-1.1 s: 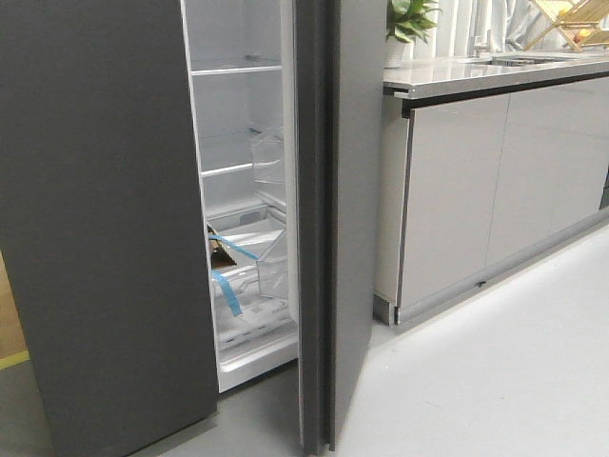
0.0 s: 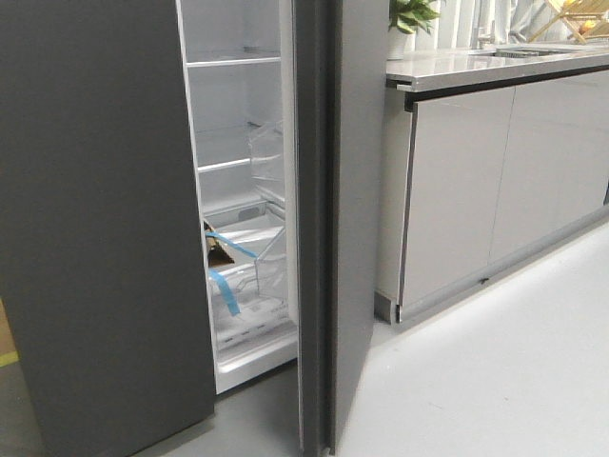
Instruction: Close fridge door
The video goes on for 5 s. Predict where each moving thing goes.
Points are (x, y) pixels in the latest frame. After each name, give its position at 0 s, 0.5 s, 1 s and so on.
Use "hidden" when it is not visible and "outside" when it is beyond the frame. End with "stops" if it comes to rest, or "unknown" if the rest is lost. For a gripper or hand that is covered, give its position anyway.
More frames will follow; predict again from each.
dark gray fridge door: (331, 200) (341, 207) (351, 215) (360, 220) (366, 223) (388, 223) (410, 221) (416, 221) stops

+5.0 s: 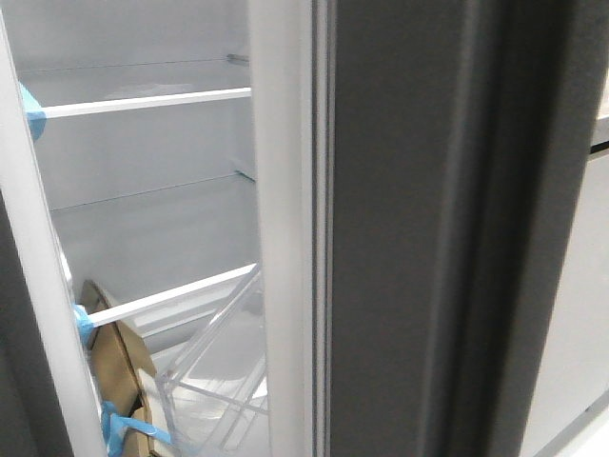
dark gray fridge door: (418, 221) (418, 221) (386, 220) (332, 220) (284, 220) (260, 222) stops

